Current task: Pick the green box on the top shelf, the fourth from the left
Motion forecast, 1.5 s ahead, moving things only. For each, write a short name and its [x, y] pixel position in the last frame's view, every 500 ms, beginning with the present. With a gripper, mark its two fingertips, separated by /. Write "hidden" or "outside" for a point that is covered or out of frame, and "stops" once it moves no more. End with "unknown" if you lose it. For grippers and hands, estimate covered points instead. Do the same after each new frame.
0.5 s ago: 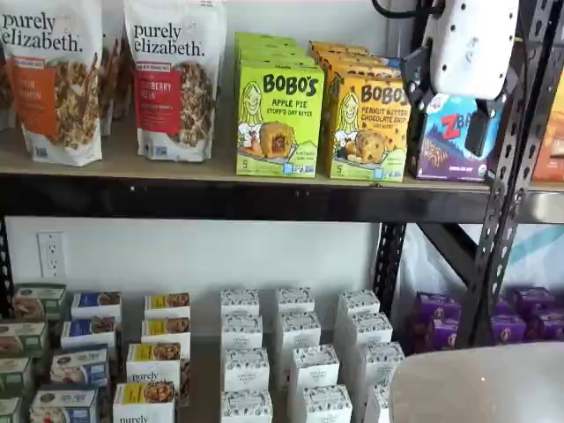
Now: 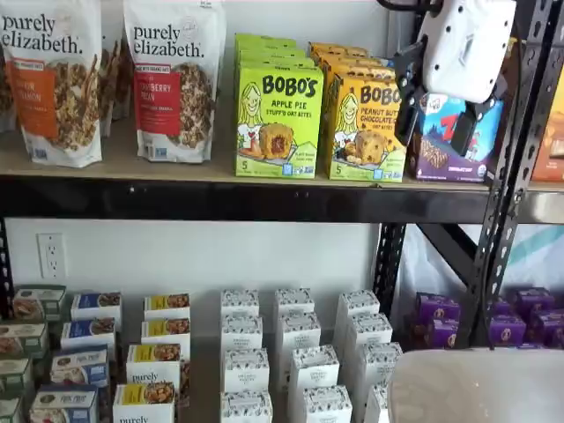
white gripper with black fingers: [403, 145]/[459, 154] [378, 137]/[435, 147] [345, 120]/[400, 130] [315, 92]/[368, 101]

